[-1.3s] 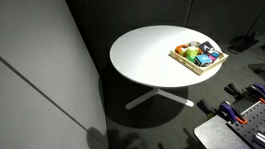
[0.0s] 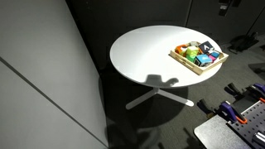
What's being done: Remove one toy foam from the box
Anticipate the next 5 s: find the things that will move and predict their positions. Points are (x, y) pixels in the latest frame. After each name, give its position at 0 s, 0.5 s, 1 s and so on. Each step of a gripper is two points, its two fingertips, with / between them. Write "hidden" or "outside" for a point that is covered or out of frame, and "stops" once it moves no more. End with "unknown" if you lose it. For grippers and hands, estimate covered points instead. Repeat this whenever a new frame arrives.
robot gripper: (222, 15)/(235, 7) (218, 24)/(231, 16) (219, 28)/(233, 20) (220, 30)/(233, 22) (216, 35)/(230, 27) (212, 39)/(226, 32) (209, 43)/(224, 37) (205, 47)/(221, 42) (200, 50)/(214, 46) (202, 51)/(210, 49) (204, 49)/(210, 47)

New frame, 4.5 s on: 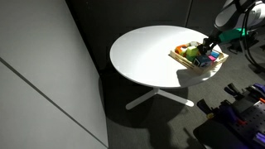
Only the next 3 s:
black foam cube with letter A: (205, 50) (206, 48) (199, 46) (191, 43) (182, 50) (173, 63) (171, 65)
robot gripper: (202, 51)/(210, 49) (204, 49)/(210, 47) (197, 46)/(203, 44) (189, 42)/(196, 41) (185, 42)/(190, 41) (186, 45)/(194, 43) (188, 47)/(201, 42)

